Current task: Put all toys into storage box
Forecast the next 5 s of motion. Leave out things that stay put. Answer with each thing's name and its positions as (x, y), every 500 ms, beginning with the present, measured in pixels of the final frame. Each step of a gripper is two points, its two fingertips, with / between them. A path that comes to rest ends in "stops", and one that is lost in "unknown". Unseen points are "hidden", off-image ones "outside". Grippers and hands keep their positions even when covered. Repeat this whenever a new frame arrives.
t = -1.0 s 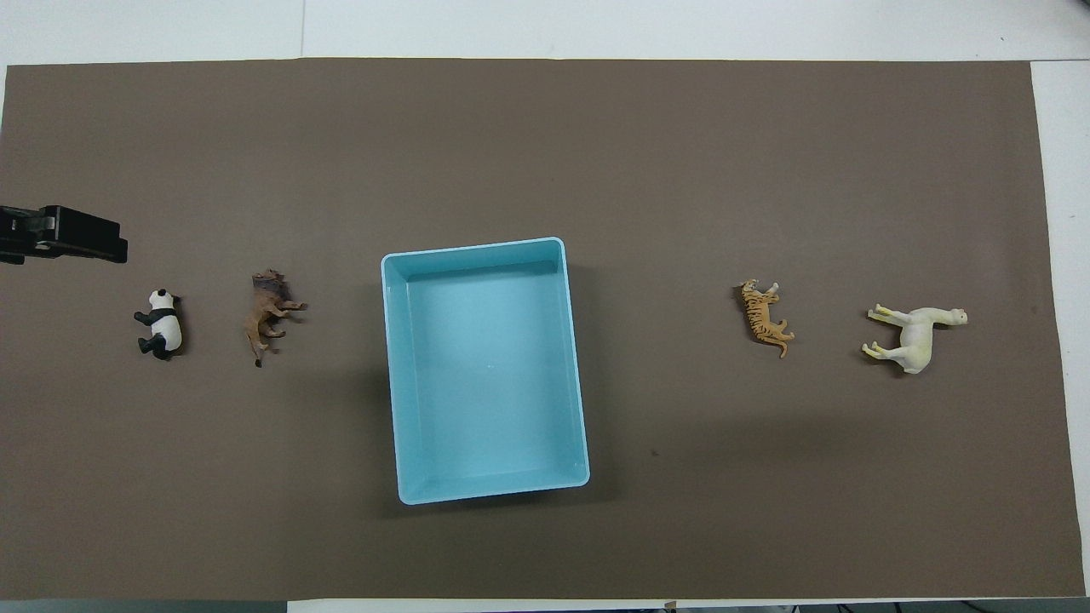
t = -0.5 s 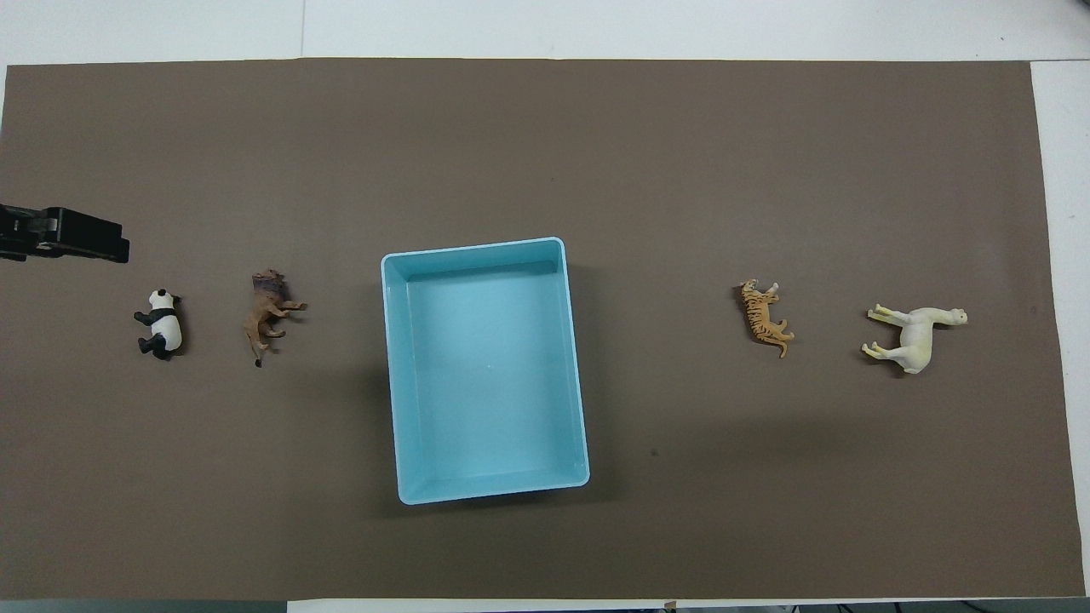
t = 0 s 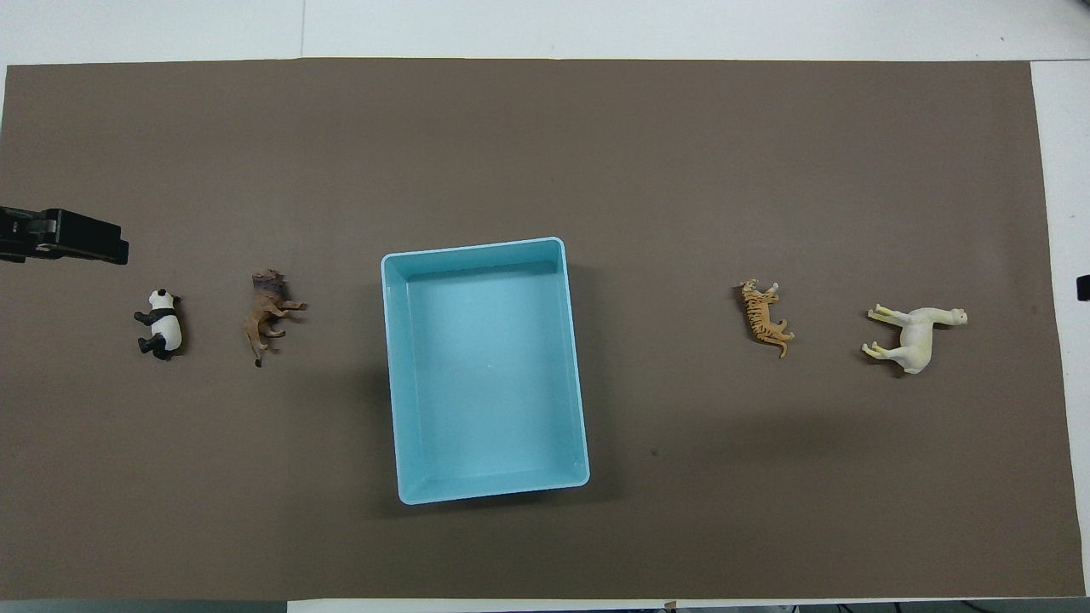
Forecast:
brown lion toy: (269, 313) (269, 313) (269, 313) (269, 313) (267, 312) (292, 288) (420, 315) (489, 347) stops
cream horse toy: (915, 335) (915, 335) (915, 335) (915, 335) (915, 335) (915, 335) (921, 332) (951, 277) (646, 324) (555, 346) (532, 347)
left gripper: (128, 243)/(128, 262) (219, 263)/(219, 283) (263, 251)/(265, 270) (293, 255)/(293, 275) (290, 264)/(291, 285) (313, 232)/(301, 262) (448, 249)/(429, 282) (418, 235)/(411, 261) (173, 240)/(174, 257) (163, 260)/(157, 276) (176, 293)/(150, 306)
right gripper: (1078, 279)/(1078, 300) (927, 299)/(927, 321) (887, 285)/(887, 306) (878, 287)/(879, 309) (884, 304)/(889, 325) (900, 314)/(905, 340) (911, 311)/(916, 339) (939, 245)/(944, 279) (616, 289)/(622, 321) (546, 285)/(552, 316) (574, 208)/(573, 235)

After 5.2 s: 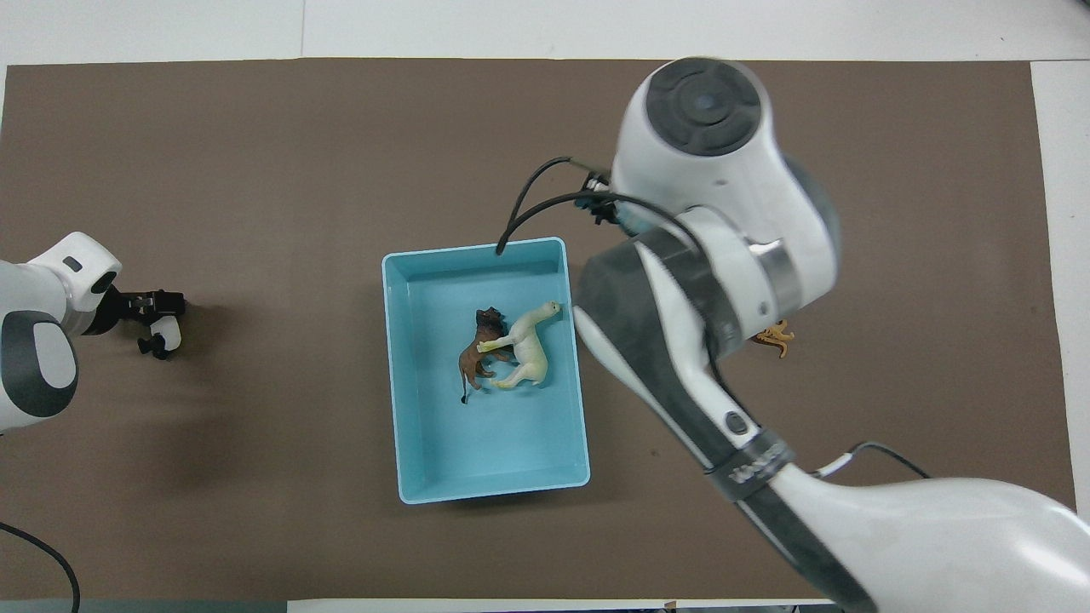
panda toy: (160, 324) (154, 323) (160, 271) (352, 289) (429, 312) (463, 332) (463, 332) hidden hidden (462, 325) (462, 325)
orange tiger toy: (765, 317) (765, 317) (765, 317) (765, 317) (769, 310) (767, 301) (712, 279) hidden hidden (509, 378) (509, 378)
left gripper: (181, 305)/(148, 317) (176, 299)/(142, 314) (181, 237)/(145, 261) (370, 241)/(334, 281) (404, 239)/(382, 276) (376, 237)/(370, 265) (231, 245)/(231, 276) (175, 272)/(173, 301) (188, 265)/(186, 295) (196, 267)/(193, 298) (193, 258)/(191, 288)
right gripper: (584, 182)/(581, 208) (716, 196)/(718, 223) (727, 267)/(729, 288) (745, 293)/(750, 317) (753, 293)/(759, 317) (750, 282)/(756, 306) (652, 263)/(659, 293) (471, 353)/(481, 378) (476, 338)/(487, 367) (721, 155)/(727, 184) (834, 144)/(836, 173)

